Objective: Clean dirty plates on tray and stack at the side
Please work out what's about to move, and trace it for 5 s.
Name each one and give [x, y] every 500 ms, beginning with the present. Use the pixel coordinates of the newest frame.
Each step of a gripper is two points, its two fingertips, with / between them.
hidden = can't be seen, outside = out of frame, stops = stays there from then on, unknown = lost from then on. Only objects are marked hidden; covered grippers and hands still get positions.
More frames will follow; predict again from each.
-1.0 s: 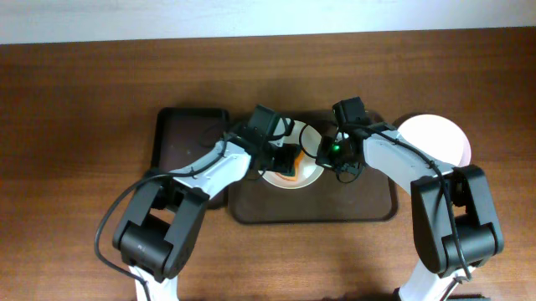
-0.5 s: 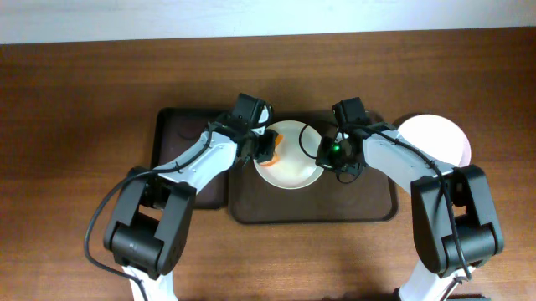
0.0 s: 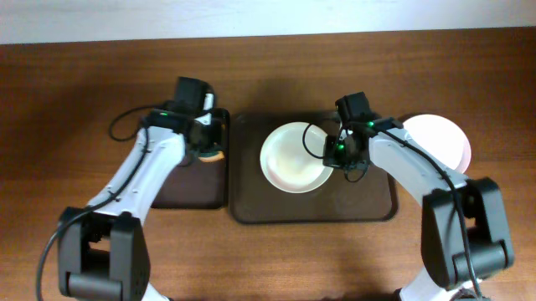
green and orange sponge: [209, 146] [202, 156] [200, 160] [200, 161] [201, 160] [202, 159] [203, 157] [204, 155] stops
white plate: [296, 157] [338, 133] [347, 118] [364, 122] [418, 134] [437, 145] [430, 146] stops
robot's left gripper: [214, 140]/[214, 140] [203, 153]/[203, 153] [202, 155]/[202, 155] [193, 155]/[213, 156] [205, 154]/[208, 154] [196, 166]/[215, 166] [193, 151]/[216, 152] [162, 148]/[202, 143] [144, 166]/[190, 163] [138, 169]/[185, 167] [138, 169]/[186, 168]
robot's right gripper: [332, 161]/[333, 161] [377, 130]/[377, 130] [379, 118]/[379, 118] [390, 121]/[391, 121] [468, 154]/[468, 154] [464, 154]/[471, 162] [430, 140]/[440, 146] [365, 150]/[401, 157] [391, 167]/[435, 172] [381, 171]/[422, 177] [385, 162]/[431, 159]

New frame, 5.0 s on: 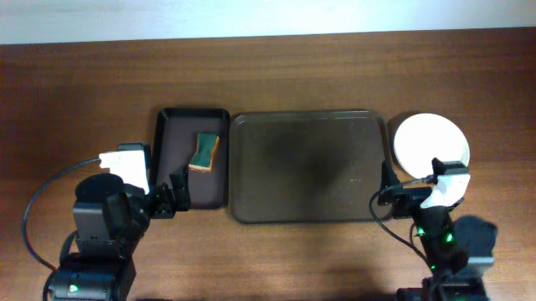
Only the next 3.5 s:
robot's left gripper: [138, 169]/[186, 168] [138, 169]/[186, 168] [138, 169]/[186, 168] [137, 173]/[184, 172] [138, 182]/[185, 184] [147, 189]/[192, 193] stops
robot's right gripper: [385, 162]/[431, 159] [380, 176]/[425, 172] [374, 183]/[417, 180] stops

